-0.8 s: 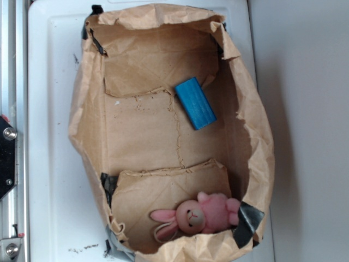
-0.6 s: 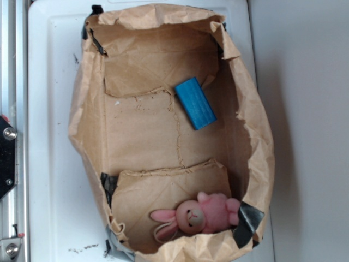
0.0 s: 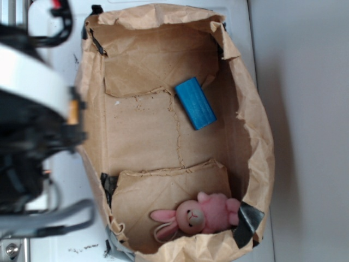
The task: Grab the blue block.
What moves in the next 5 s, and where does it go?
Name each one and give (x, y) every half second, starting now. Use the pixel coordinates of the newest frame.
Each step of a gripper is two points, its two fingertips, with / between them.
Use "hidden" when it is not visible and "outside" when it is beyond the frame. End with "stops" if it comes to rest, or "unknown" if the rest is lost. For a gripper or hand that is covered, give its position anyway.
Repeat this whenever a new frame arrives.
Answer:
blue block: (196, 103) (196, 103) (196, 103) (196, 103) (196, 103) (196, 103) hidden hidden hidden hidden (162, 106)
black robot gripper: (25, 188)/(27, 112) (112, 168)/(133, 94) (132, 157)/(157, 88) (153, 146)/(182, 82) (173, 134)/(206, 76) (186, 133)/(216, 79) (188, 131)/(217, 80) (189, 130)/(216, 81) (191, 123)/(209, 90) (181, 121)/(195, 95) (162, 126)/(176, 95)

